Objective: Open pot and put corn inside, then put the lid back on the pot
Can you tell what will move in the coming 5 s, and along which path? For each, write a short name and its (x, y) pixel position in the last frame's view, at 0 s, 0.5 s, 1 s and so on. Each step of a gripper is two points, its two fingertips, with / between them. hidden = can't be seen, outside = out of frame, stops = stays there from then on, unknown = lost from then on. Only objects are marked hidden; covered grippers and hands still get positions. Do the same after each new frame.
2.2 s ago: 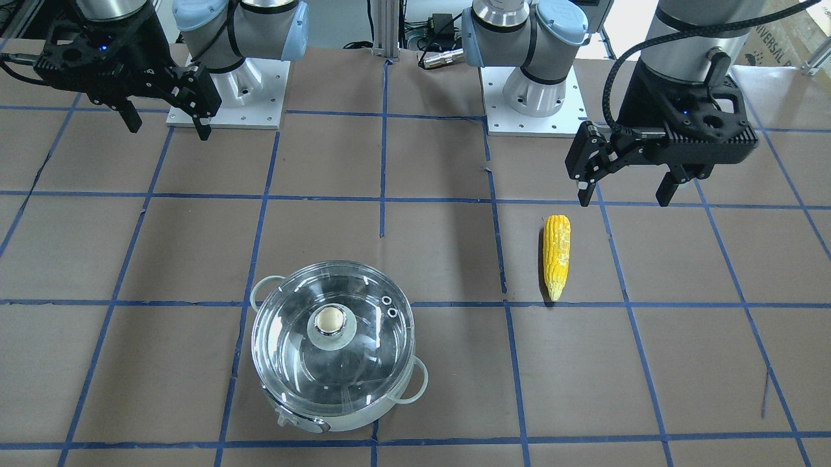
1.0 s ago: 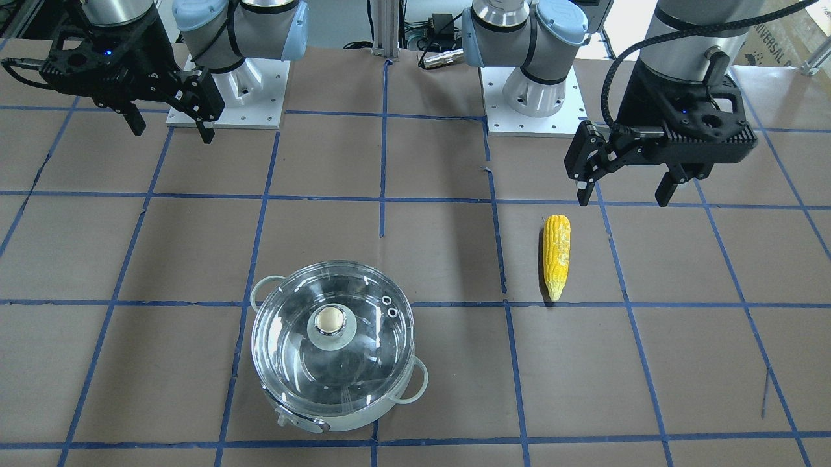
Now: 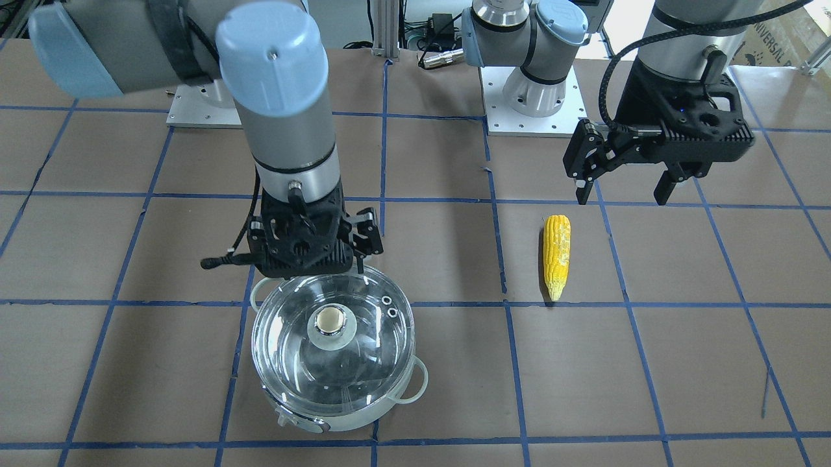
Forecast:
glass pot lid: (332, 337) (332, 337) (332, 337) (332, 337) (332, 337) (332, 337) (329, 332) (322, 321) (277, 283) (226, 241) (174, 198)
robot's left gripper: (655, 201)/(583, 201) (655, 201)/(583, 201) (656, 201)/(584, 201) (656, 201)/(584, 201) (656, 201)/(584, 201) (657, 201)/(585, 201) (656, 201)/(585, 201) (656, 201)/(584, 202) (656, 203)/(584, 204) (645, 206)/(577, 206) (655, 220)/(589, 218)
robot's right gripper: (352, 264)/(286, 269) (352, 301)/(288, 306) (347, 313)/(285, 317) (350, 319)/(290, 323) (353, 320)/(295, 324) (350, 322)/(301, 326) (342, 324)/(310, 326) (329, 296)/(294, 298) (259, 246)/(220, 247) (168, 186)/(129, 186) (171, 172)/(134, 171)

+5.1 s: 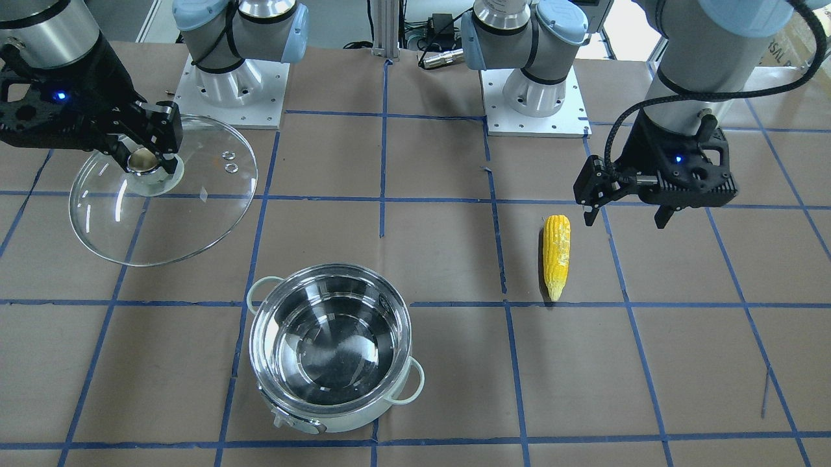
yellow corn cob: (556, 257) (556, 257) (556, 257) (556, 257) (556, 257) (557, 256) (561, 255) (566, 254) (573, 252) (581, 247) (585, 253)
robot's left gripper: (655, 224)/(590, 222) (627, 251)/(569, 249) (593, 254)/(543, 252) (577, 255)/(531, 252) (577, 264)/(532, 261) (591, 266)/(547, 263) (589, 267)/(547, 264) (581, 271)/(554, 271) (580, 273)/(565, 273) (591, 267)/(578, 267) (589, 272)/(576, 272)
robot's right gripper: (172, 172)/(135, 171) (172, 181)/(135, 180) (167, 178)/(130, 177) (164, 165)/(126, 163) stops

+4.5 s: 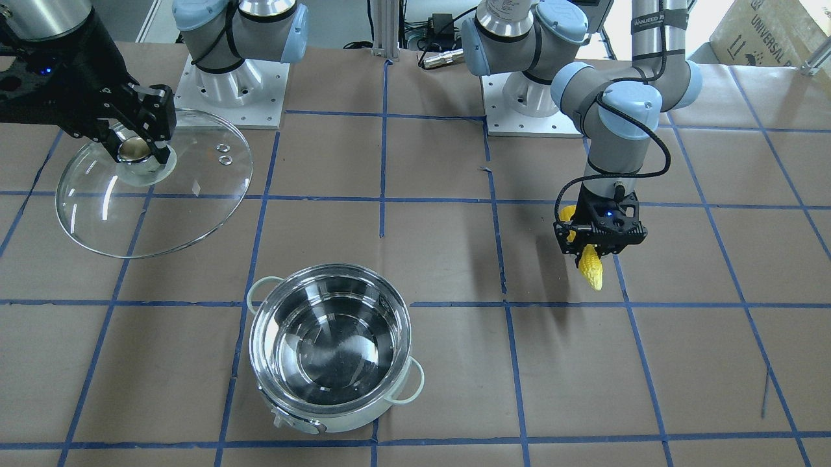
glass pot lid: (154, 182) (151, 182) (148, 182) (144, 183) (138, 182) (130, 181) (105, 178) (82, 175) (81, 174) (80, 173) (102, 177)
yellow corn cob: (582, 246) (586, 253) (589, 260) (593, 267) (554, 291) (511, 315) (436, 322) (369, 329) (359, 334) (349, 340) (342, 344)
robot's left gripper: (591, 267)/(578, 267) (589, 273)/(576, 273) (594, 277)/(580, 277) (602, 291)/(587, 291) (576, 319)/(560, 319) (507, 341)/(490, 341) (433, 346)/(416, 347) (375, 350)/(358, 350) (351, 352)/(318, 350) (364, 343)/(302, 340) (432, 372)/(365, 373)
robot's right gripper: (164, 163)/(127, 162) (159, 163)/(121, 162) (157, 163)/(119, 161) (156, 163)/(118, 162) (153, 163)/(115, 161) (139, 163)/(100, 159) (104, 162)/(64, 156) (93, 160)/(53, 153) stops

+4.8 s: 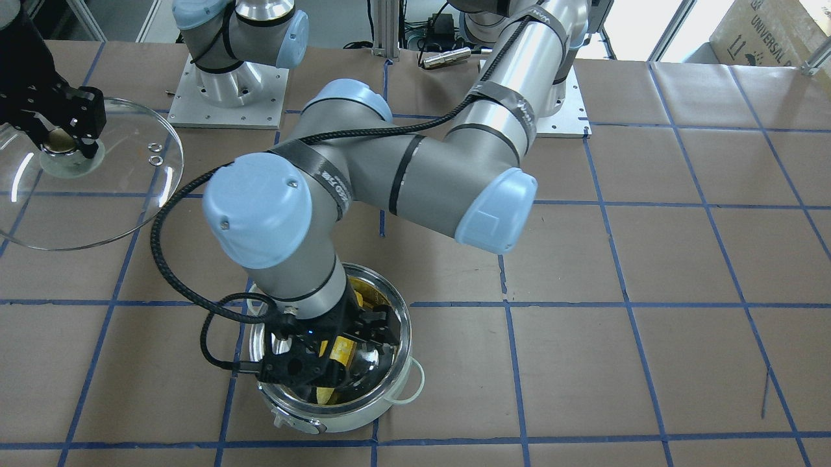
glass pot lid: (79, 173) (143, 185) (206, 197) (256, 223) (295, 262) (332, 300) (331, 311) (330, 322) (329, 332) (328, 339) (327, 341)
robot's left gripper: (395, 357)/(330, 355) (509, 391)/(438, 397) (625, 379)/(551, 383) (695, 333)/(628, 337) (696, 303)/(628, 309) (672, 270)/(605, 277) (649, 222)/(583, 228) (648, 198)/(580, 203) (650, 166)/(580, 171) (635, 152)/(570, 156) (632, 144)/(567, 147)
robot's right gripper: (91, 157)/(51, 150) (102, 149)/(62, 143) (191, 159)/(154, 157) (299, 224)/(265, 226) (344, 269)/(311, 273) (346, 282)/(313, 286) (343, 299)/(310, 303) (344, 309)/(312, 313) (344, 314)/(312, 318) (342, 326)/(309, 330) (341, 327)/(308, 331)

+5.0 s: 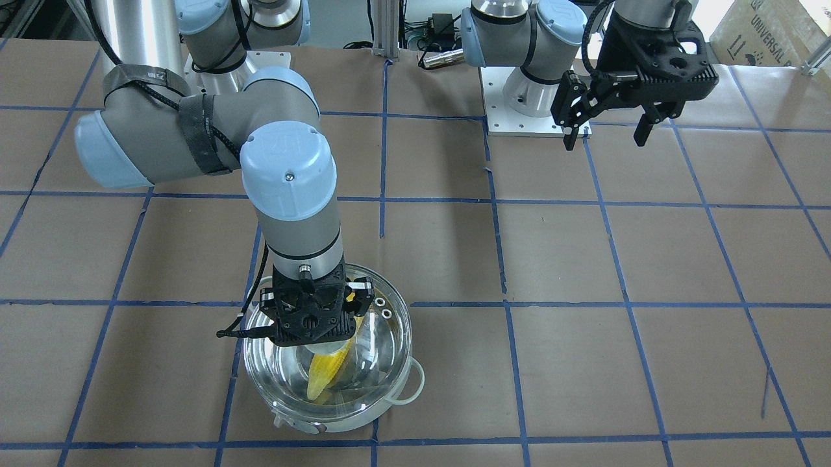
robot's left gripper: (633, 143)/(569, 148) (609, 148)/(546, 146) (609, 147)/(546, 146) (623, 146)/(559, 149) (622, 148)/(558, 150) (621, 149)/(557, 151) (621, 151)/(557, 153) (626, 162)/(561, 164) stops
robot's right gripper: (341, 327)/(308, 331) (343, 328)/(306, 332) (343, 327)/(307, 332) (342, 327)/(309, 331) (340, 325)/(307, 328) (341, 328)/(304, 332) (340, 325)/(307, 329) (344, 322)/(311, 325) (347, 323)/(304, 328) (339, 327)/(291, 332) (277, 303)/(207, 306)

